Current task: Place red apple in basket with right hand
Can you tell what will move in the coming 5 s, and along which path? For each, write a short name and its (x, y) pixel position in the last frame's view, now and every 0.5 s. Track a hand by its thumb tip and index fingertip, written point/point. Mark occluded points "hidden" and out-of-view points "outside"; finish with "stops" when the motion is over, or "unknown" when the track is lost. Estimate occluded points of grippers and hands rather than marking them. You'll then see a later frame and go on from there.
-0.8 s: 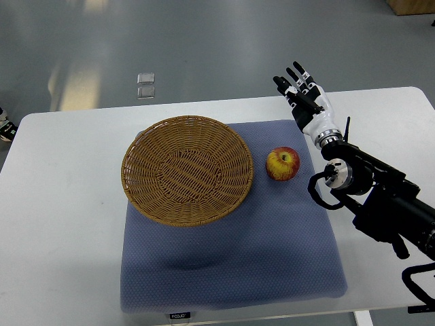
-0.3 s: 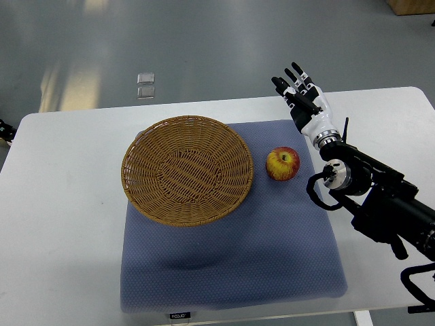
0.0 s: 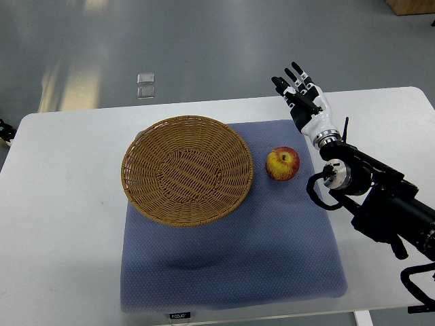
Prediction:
red-yellow apple: (283, 164) (283, 164) (283, 164) (283, 164) (283, 164) (283, 164) (283, 164) (283, 164) (283, 163) (283, 150) (281, 137)
black and white robot hand: (273, 79)/(294, 63) (275, 76)/(294, 60) (298, 47)/(312, 33) (321, 18)/(329, 6) (316, 57)/(312, 39) (304, 113)/(285, 89) (293, 170)/(258, 138) (290, 180)/(257, 153) (289, 177)/(263, 156) (290, 162)/(266, 141) (287, 149)/(264, 128)

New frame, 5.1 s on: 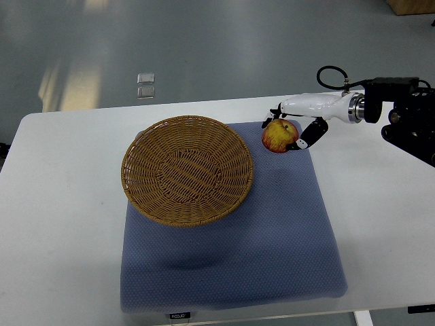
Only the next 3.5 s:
red-yellow apple: (280, 136) (224, 131) (190, 160) (186, 175) (183, 178) stops
black and white robot hand: (287, 147)/(263, 127) (232, 144)/(205, 124) (200, 168)/(167, 145) (192, 167)/(153, 133) (201, 124)/(181, 76) (232, 90)/(233, 47) (272, 73)/(287, 50) (294, 67)/(310, 52)

